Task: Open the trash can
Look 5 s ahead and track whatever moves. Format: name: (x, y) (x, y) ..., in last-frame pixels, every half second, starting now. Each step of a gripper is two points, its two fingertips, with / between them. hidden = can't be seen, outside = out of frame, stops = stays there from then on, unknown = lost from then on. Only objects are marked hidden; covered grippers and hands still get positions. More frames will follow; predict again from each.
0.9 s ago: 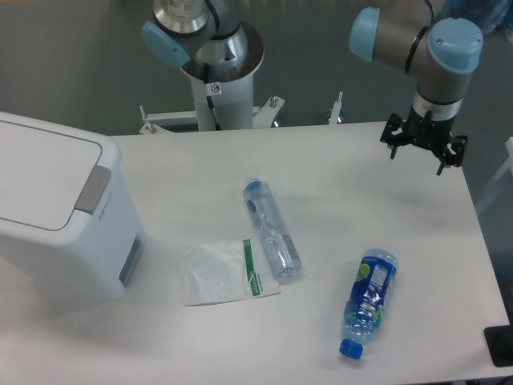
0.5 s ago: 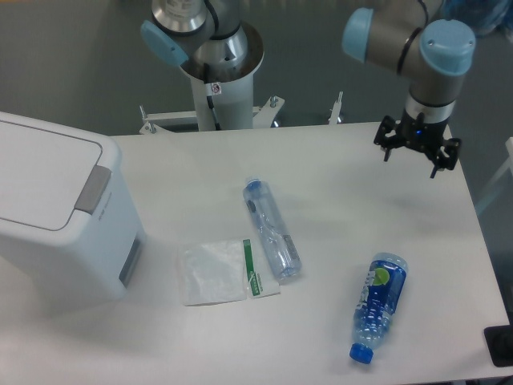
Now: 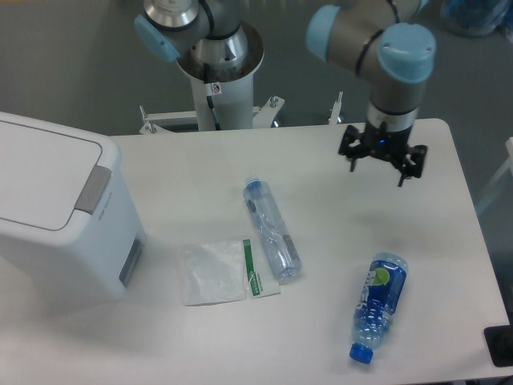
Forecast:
blue-labelled plastic bottle: (378, 306) (369, 302) (371, 303) (377, 305) (373, 303) (366, 300) (371, 302) (377, 305) (373, 303) stops
gripper: (398, 181)/(354, 168) (344, 199)/(297, 194) (284, 200)/(229, 197) (232, 179)/(173, 175) (184, 200)/(120, 188) (150, 201)/(87, 186) (163, 201)/(101, 190) (169, 207)/(108, 197) (168, 206)/(107, 196) (161, 205)/(101, 195) (160, 205)/(100, 195)

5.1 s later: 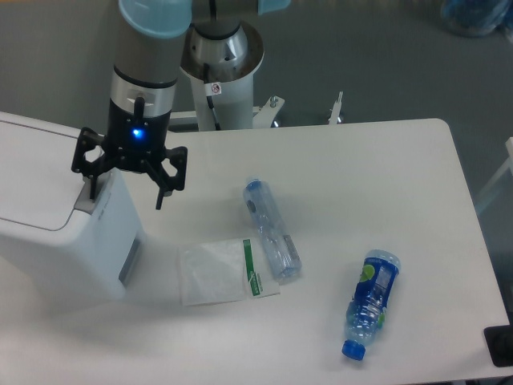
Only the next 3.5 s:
gripper: (158, 205)/(98, 195) (153, 206)/(94, 195) (154, 207)/(95, 197) (156, 206)/(96, 196) (160, 206)/(101, 197) (177, 199)/(116, 190) (252, 176)/(188, 172) (364, 184)/(305, 182)

